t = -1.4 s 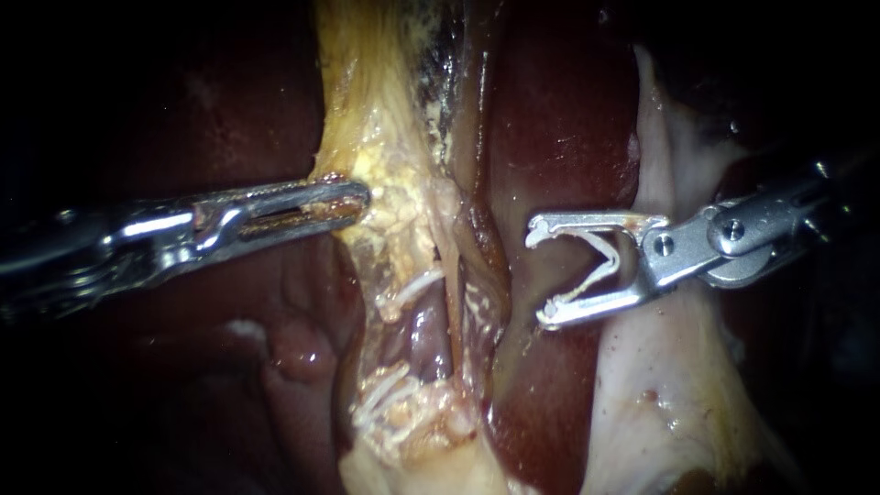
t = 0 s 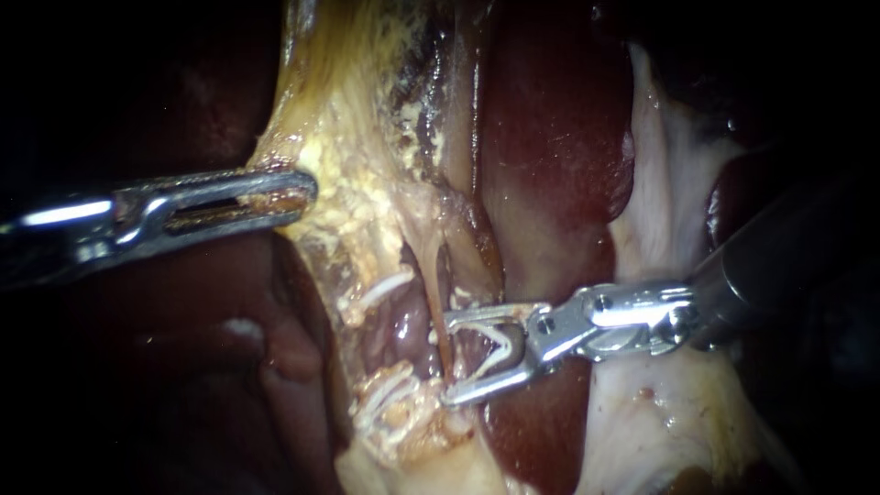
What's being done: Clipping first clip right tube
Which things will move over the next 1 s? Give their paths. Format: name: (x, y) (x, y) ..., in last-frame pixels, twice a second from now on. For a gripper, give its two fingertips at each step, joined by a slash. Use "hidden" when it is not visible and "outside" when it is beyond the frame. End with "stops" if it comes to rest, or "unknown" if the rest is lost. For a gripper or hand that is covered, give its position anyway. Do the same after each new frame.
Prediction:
white surgical clip: (476, 357) (462, 369) (453, 386)
right gripper: (436, 320)/(445, 400) (422, 334)/(433, 411) (412, 357)/(426, 428)

